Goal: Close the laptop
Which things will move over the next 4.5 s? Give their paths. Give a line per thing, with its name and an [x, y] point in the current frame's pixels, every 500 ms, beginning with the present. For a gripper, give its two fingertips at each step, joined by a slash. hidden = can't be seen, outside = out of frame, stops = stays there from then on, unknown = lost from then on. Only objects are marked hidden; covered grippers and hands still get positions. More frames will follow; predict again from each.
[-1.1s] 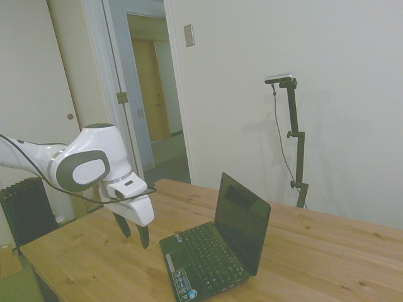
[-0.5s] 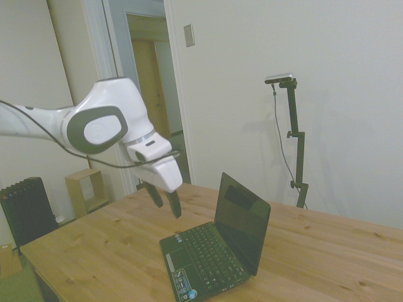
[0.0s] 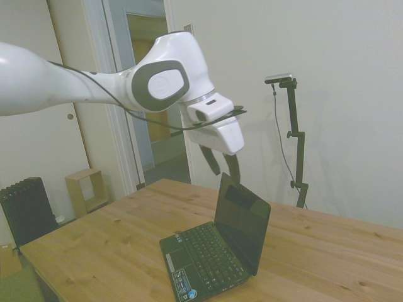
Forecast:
black laptop: [220, 243] [220, 243] [220, 243] [220, 243] [220, 243] [220, 243] [219, 242] [215, 246] [210, 252] [205, 257]
robot gripper: [217, 174]/[237, 187] [251, 170]/[269, 183] [260, 181]/[277, 195] [253, 186]/[269, 199] [248, 187]/[260, 199] [249, 193]/[255, 199] [242, 193]/[245, 196] [226, 206]/[228, 209] [207, 230]/[209, 233] [189, 253]/[191, 256]

